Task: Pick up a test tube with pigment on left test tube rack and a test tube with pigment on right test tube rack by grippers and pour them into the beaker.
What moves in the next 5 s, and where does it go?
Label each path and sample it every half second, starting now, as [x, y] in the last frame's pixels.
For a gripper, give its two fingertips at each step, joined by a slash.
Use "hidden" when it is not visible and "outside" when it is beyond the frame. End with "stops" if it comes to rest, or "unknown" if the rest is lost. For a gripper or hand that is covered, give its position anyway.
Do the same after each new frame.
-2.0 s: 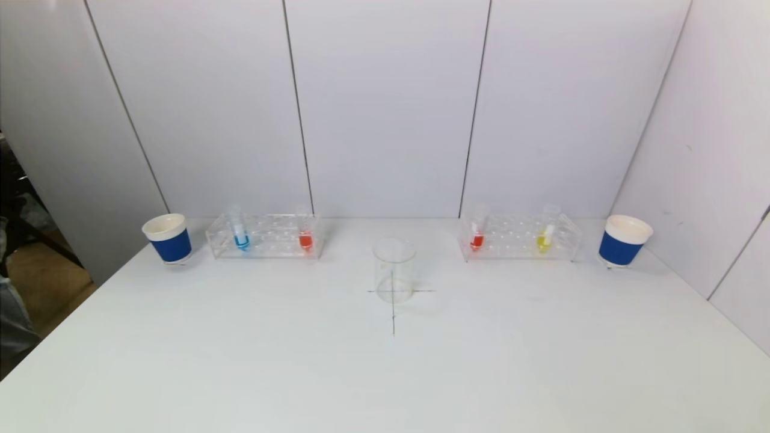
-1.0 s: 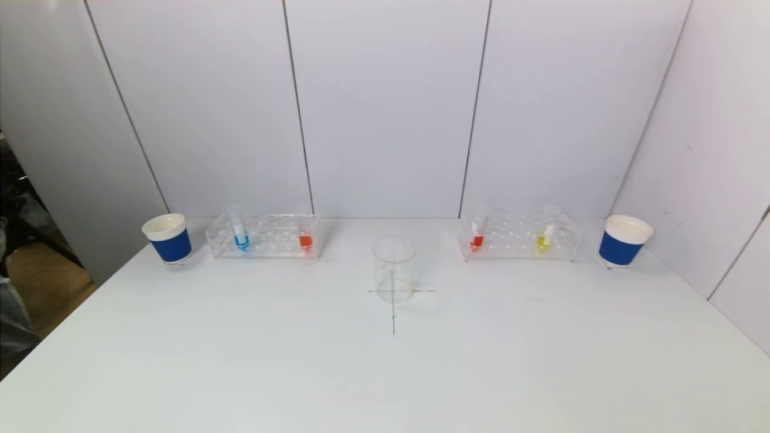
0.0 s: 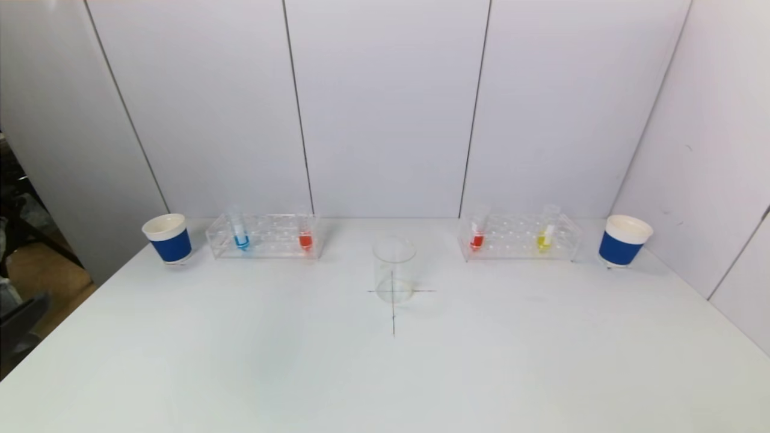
robot's left gripper: outside/[20, 301] [102, 200]/[175, 210] [194, 201]/[248, 208] [247, 208]/[293, 217] [262, 211]/[307, 219] [273, 214]/[317, 219] [275, 216]/[319, 221] [274, 214]/[318, 217] [275, 212]/[319, 216] stops

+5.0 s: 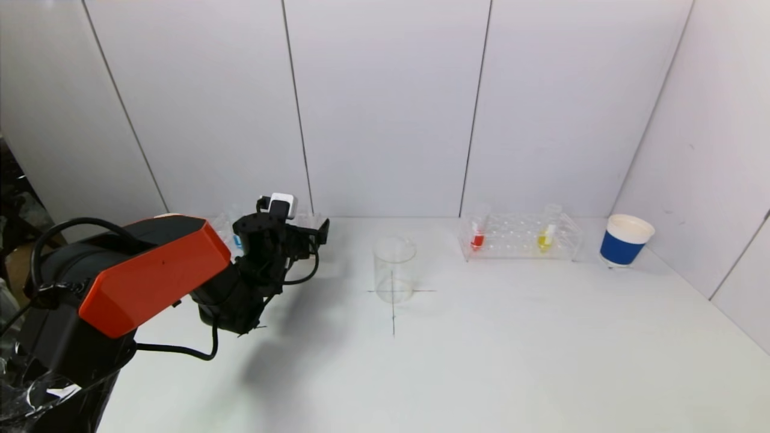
test tube with red-orange liquid: [304, 229] [304, 229] [304, 229] [304, 229] [304, 229] [304, 229] [304, 223] [302, 212] [298, 186] [306, 157] [338, 144]
robot's left gripper: [281, 211]/[323, 216] [281, 211]/[324, 215] [281, 209]/[324, 214] [281, 209]/[324, 214] [291, 210]/[312, 212] [297, 211]/[307, 212] [296, 209]/[306, 210] [293, 195]/[304, 196] [288, 167]/[300, 168] [299, 132]/[311, 133] [337, 120]/[348, 123]

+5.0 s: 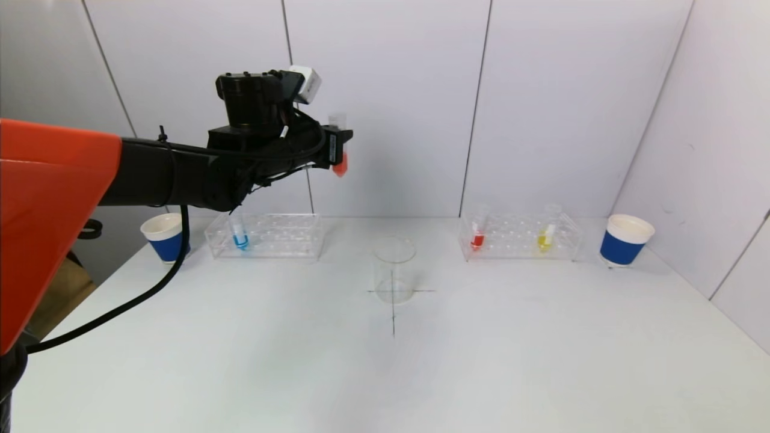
test tube with red-orange liquid: [338, 144] [360, 152] [363, 174] [369, 199] [374, 199] [379, 196] [380, 203] [381, 210] stops
robot's left gripper: [337, 120]/[348, 123] [364, 128]/[373, 133] [371, 156]/[376, 165] [378, 182]/[381, 193] [383, 185]/[384, 197] [389, 183]/[389, 196] [391, 191]/[391, 203] [391, 197]/[391, 208] stops

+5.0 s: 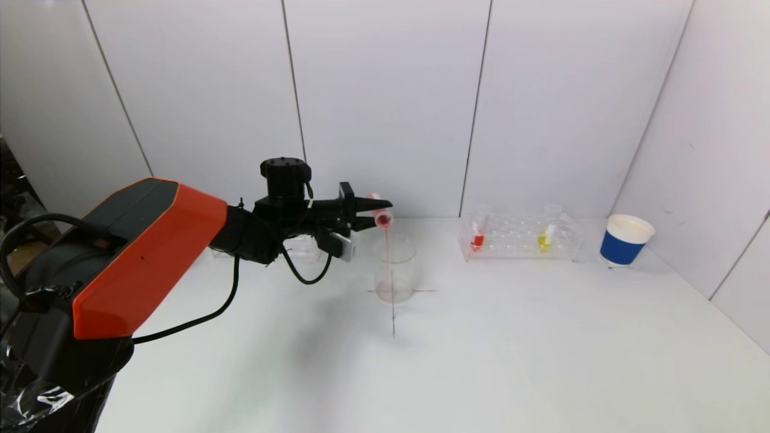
test tube with red-orange liquid: [380, 210] [379, 210] [380, 208] [381, 209] [381, 211] [379, 210] [378, 209] [379, 209] [366, 182] [325, 145] [276, 121]
robot's left gripper: [390, 200]/[389, 211] [389, 206]/[387, 216] [389, 201]/[386, 211] [392, 201]/[388, 210] [391, 204]/[387, 213] [391, 205]/[387, 213] [389, 203]/[385, 212] [388, 203]/[385, 212] [383, 166]/[383, 177] [325, 118]/[331, 129] [271, 98]/[282, 107]

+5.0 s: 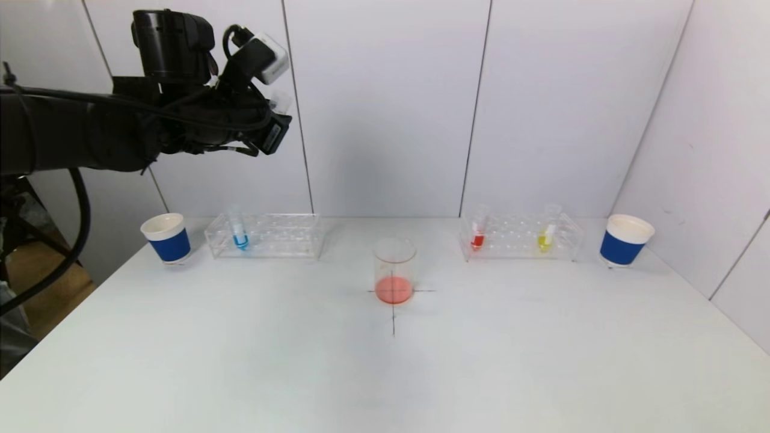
test tube with red-orange liquid: [276, 121] [179, 127] [124, 160] [116, 176] [119, 185] [138, 191] [152, 197] [156, 201] stops
robot's left gripper: [271, 98]/[282, 107] [167, 102]/[183, 105] [109, 135]/[126, 135] [99, 156]/[115, 155] [104, 170]/[118, 169] [124, 176]/[137, 175] [140, 179]/[153, 179] [143, 184]/[155, 183] [144, 189]/[156, 188] stops

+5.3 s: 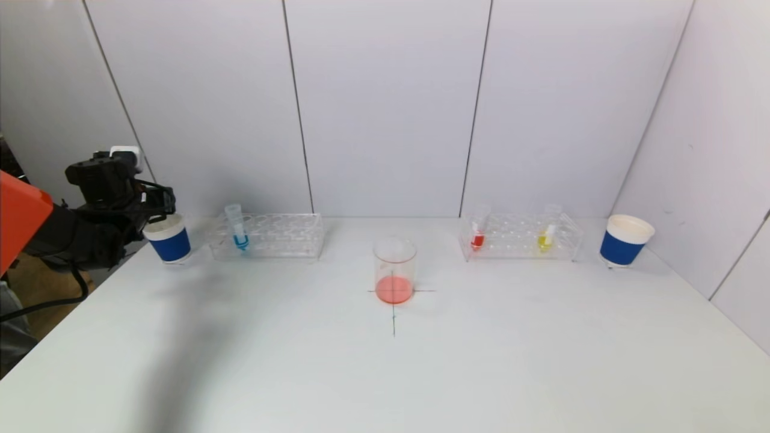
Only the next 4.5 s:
test tube with red-orange liquid: [156, 204] [162, 231] stops
robot's left gripper: [137, 186]/[160, 185] [122, 188]/[175, 184] [114, 175]/[170, 173] [105, 137]/[171, 139] [46, 142]/[137, 149] outside/[47, 233] outside outside outside outside

